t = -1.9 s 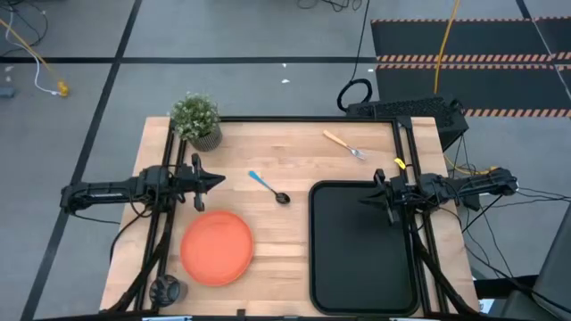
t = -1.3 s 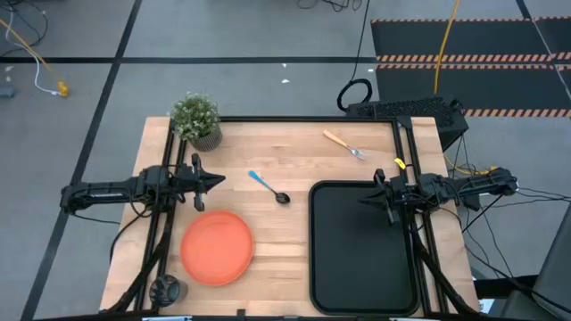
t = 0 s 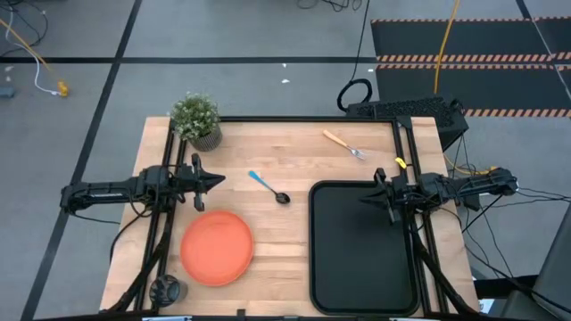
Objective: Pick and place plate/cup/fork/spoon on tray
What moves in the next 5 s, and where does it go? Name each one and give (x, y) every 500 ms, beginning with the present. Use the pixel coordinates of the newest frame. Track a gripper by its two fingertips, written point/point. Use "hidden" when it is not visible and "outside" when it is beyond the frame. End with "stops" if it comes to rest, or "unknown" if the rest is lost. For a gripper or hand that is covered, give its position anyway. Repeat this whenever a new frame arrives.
robot's left gripper: (226, 178)/(226, 179) (224, 170)/(224, 171) (216, 155)/(216, 155) (214, 152)/(214, 154) (240, 139)/(243, 150) (247, 159)/(250, 170) (256, 166)/(258, 177) (260, 163)/(262, 175) (262, 151)/(265, 163) (261, 153)/(264, 165) (259, 156)/(261, 168)
robot's right gripper: (358, 201)/(358, 201) (364, 178)/(364, 178) (375, 158)/(375, 158) (367, 162)/(367, 159) (299, 176)/(301, 164) (294, 180)/(296, 171) (327, 141)/(331, 134) (343, 144)/(346, 136) (343, 144)/(346, 137) (344, 148)/(346, 141) (352, 144)/(352, 143)

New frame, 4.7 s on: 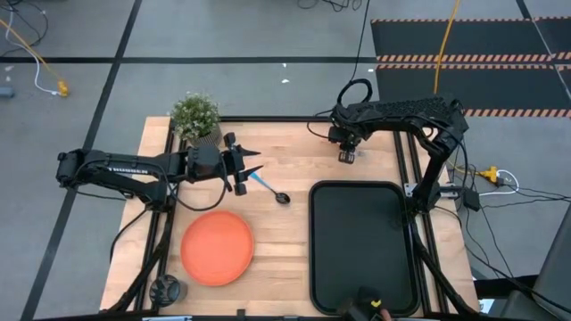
fork with wooden handle: (344, 145) (355, 148) (359, 177) (360, 190) (359, 197) (358, 200) stops
robot's left gripper: (261, 153)/(264, 165) (258, 154)/(260, 166) (257, 152)/(260, 164) (257, 152)/(260, 164) (256, 151)/(258, 163) (256, 151)/(258, 163) (256, 151)/(258, 162) (256, 151)/(258, 162) (256, 151)/(258, 162) (254, 147)/(257, 158) (236, 145)/(239, 158)
robot's right gripper: (344, 147)/(344, 145) (355, 146)/(356, 146) (357, 179)/(357, 179) (361, 195)/(361, 194) (357, 200)/(357, 199) (357, 201)/(357, 201) (357, 202)/(357, 200) (358, 204)/(357, 198) (352, 201)/(351, 194) (312, 187)/(315, 180) (277, 188)/(280, 178)

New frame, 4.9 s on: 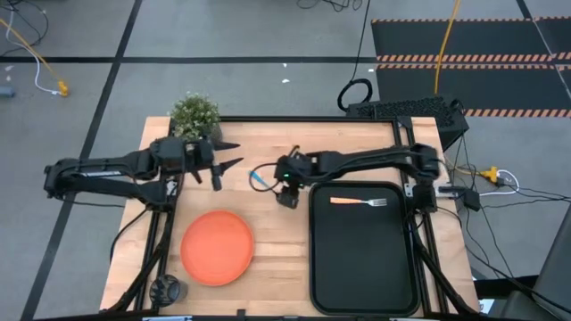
spoon with blue handle: (269, 187) (269, 187) (271, 187) (290, 190) (335, 201) (359, 214) stops
robot's left gripper: (240, 145)/(243, 158) (222, 147)/(224, 160) stops
robot's right gripper: (281, 190)/(284, 180) (268, 190)/(272, 181) (269, 190)/(271, 183) (278, 176)/(278, 175) (339, 198)/(339, 198) (360, 213)/(360, 213) (362, 216)/(362, 216) (361, 217)/(361, 217) (361, 218)/(360, 217) (361, 221)/(361, 217) (354, 220)/(353, 214)

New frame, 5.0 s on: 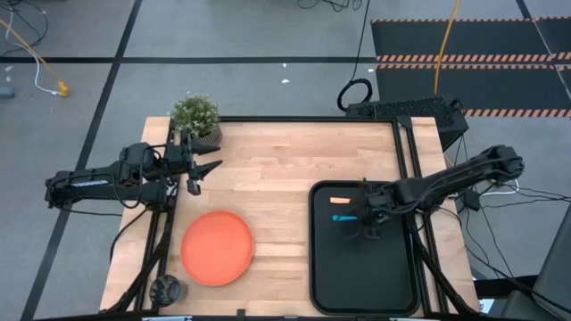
orange plate: (217, 248) (217, 248) (217, 248) (217, 248) (217, 248) (214, 249) (215, 249) (219, 247) (229, 245) (230, 243) (235, 240)
robot's left gripper: (222, 149)/(224, 161) (221, 148)/(223, 161) (223, 159)/(222, 171) (221, 181)/(215, 193) (224, 193)/(218, 205) (230, 204)/(223, 216) (232, 208)/(226, 220) (240, 209)/(238, 220) (236, 213)/(237, 223) (235, 215)/(237, 225) (242, 214)/(245, 224)
robot's right gripper: (354, 220)/(353, 214) (313, 209)/(314, 202) (279, 220)/(279, 214) (256, 230)/(258, 225) (254, 238)/(257, 234) (248, 239)/(251, 235) (248, 237)/(251, 233) (257, 238)/(260, 234) (281, 217)/(284, 212) (290, 220)/(293, 214) (290, 220)/(294, 214)

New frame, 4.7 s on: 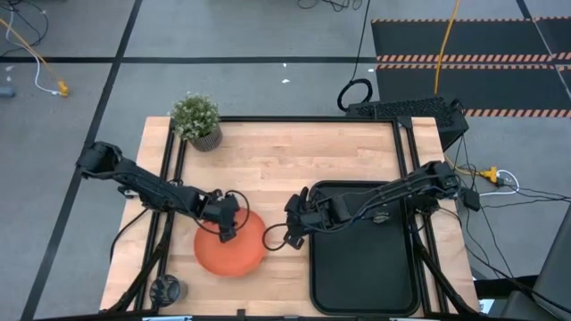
orange plate: (230, 242) (238, 239) (245, 235) stops
robot's left gripper: (231, 216)/(234, 225) (245, 207)/(249, 216) (259, 202)/(261, 211) (257, 194)/(260, 204) (252, 193)/(254, 204) (252, 202)/(254, 213) (262, 199)/(263, 210) (238, 181)/(238, 194) (230, 179)/(230, 192) (233, 196)/(236, 205) (229, 219)/(230, 226)
robot's right gripper: (290, 220)/(294, 214) (292, 222)/(296, 217) (274, 228)/(277, 224) (280, 229)/(282, 227) (275, 232)/(278, 227) (276, 232)/(277, 222) (265, 212)/(264, 200) (276, 210)/(271, 200) (284, 224)/(277, 217) (279, 236)/(272, 229) (276, 244)/(270, 236)

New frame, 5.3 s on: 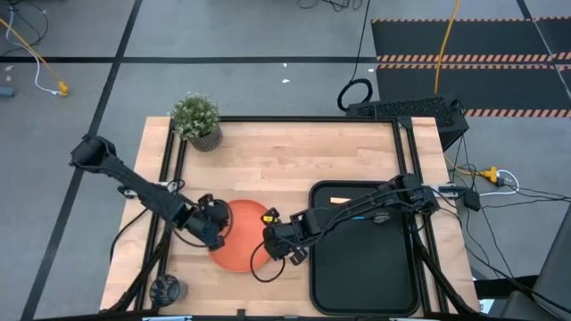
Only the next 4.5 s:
spoon with blue handle: (360, 218) (360, 218) (360, 218) (360, 218) (360, 218) (360, 218) (360, 219) (361, 226) (364, 231) (364, 232)
orange plate: (242, 235) (248, 236) (255, 233) (258, 231) (282, 214) (317, 218) (353, 235) (354, 247) (360, 252) (360, 257)
robot's left gripper: (228, 224)/(229, 226) (241, 232)/(241, 232) (247, 227)/(247, 227) (258, 221)/(258, 222) (252, 212)/(252, 213) (254, 195)/(254, 196) (257, 174)/(258, 175) (257, 161)/(257, 162) (258, 165)/(259, 166) (260, 170)/(260, 171)
robot's right gripper: (275, 244)/(269, 235) (272, 235)/(268, 226) (294, 247)/(288, 239) (293, 247)/(289, 241) (294, 236)/(294, 236) (332, 252)/(332, 252) (353, 270)/(353, 270) (354, 289)/(354, 289) (354, 291)/(354, 291) (352, 301)/(354, 292)

